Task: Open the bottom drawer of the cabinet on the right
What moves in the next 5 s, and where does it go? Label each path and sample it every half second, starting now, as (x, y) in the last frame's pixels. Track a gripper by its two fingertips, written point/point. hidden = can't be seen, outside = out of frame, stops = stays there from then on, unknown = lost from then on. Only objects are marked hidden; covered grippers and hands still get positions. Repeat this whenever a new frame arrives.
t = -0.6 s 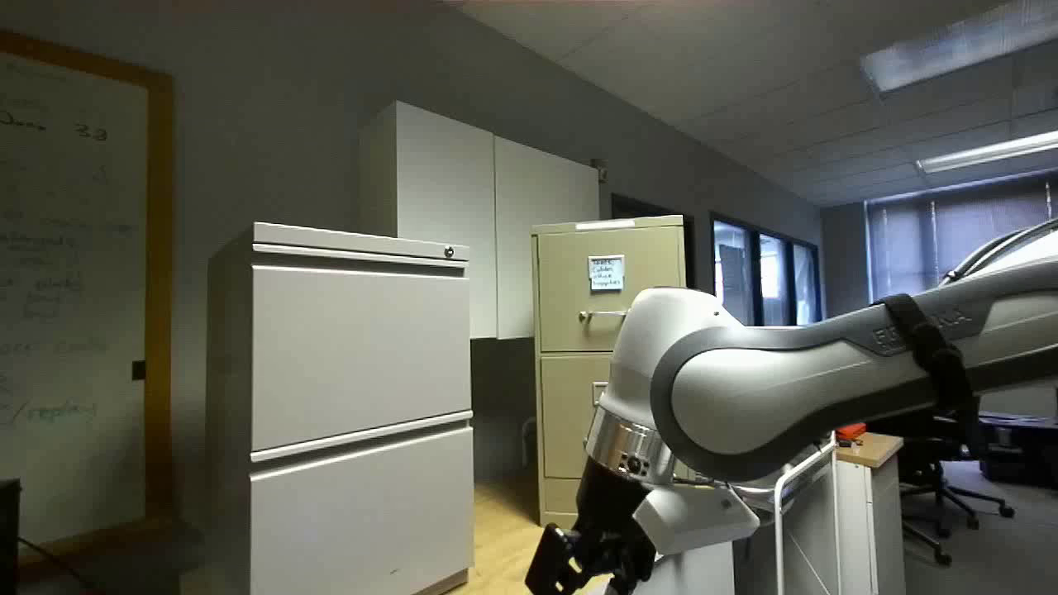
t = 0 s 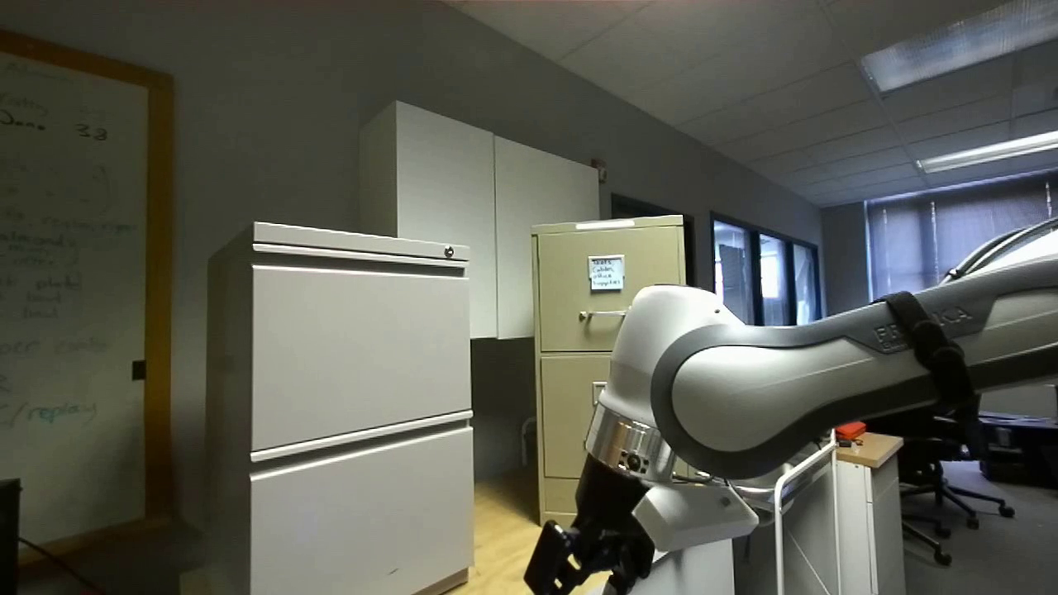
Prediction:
beige file cabinet drawer: (613, 418) (613, 418) (613, 418) (613, 418) (613, 418) (613, 418) (613, 418) (613, 420) (612, 427) (611, 435) (609, 449)
gripper: outside (584, 546)/(529, 545) (586, 452)/(543, 434) (610, 432)/(576, 407) (623, 436)/(595, 409) (633, 456)/(608, 428) (637, 470)/(617, 448) (623, 454)/(617, 448) (619, 455)/(617, 453) (618, 469)/(615, 466) (616, 495)/(612, 493)

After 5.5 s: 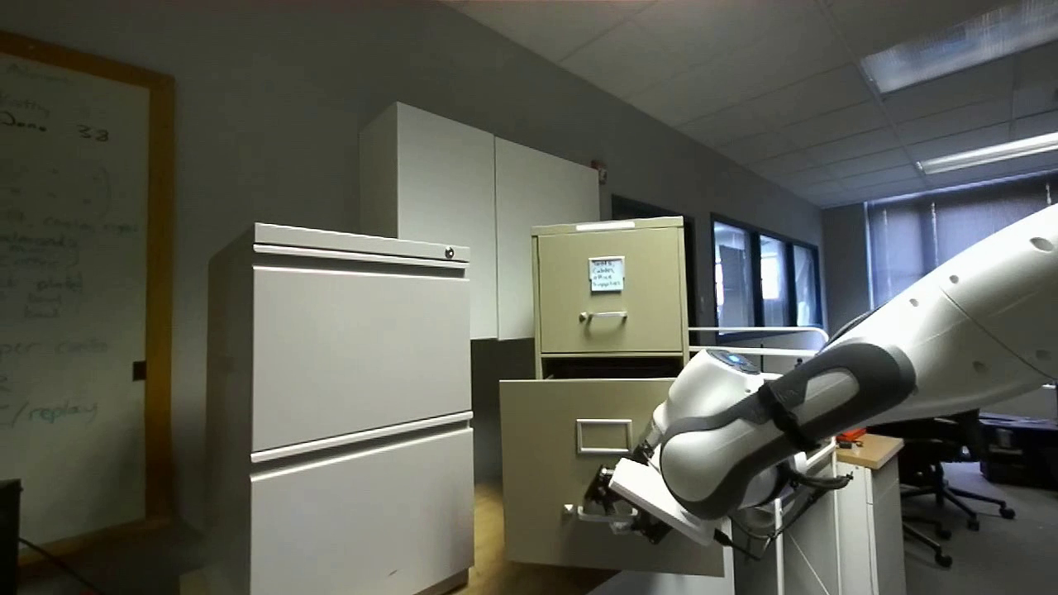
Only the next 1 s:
gripper: (616, 528)/(610, 524) (640, 541)/(609, 527) (650, 539)/(610, 527)

